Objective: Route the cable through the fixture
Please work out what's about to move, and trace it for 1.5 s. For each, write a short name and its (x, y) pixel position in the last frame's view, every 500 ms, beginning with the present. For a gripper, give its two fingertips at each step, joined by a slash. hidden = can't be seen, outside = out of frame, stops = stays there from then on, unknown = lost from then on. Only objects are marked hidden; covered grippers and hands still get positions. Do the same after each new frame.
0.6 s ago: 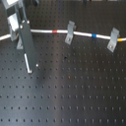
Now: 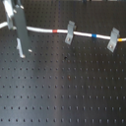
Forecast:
white cable with colored bands: (62, 31) (61, 28) stops
robot gripper: (11, 29)/(12, 24) (8, 23)/(9, 19) (8, 24)/(9, 20) (8, 24)/(9, 20)

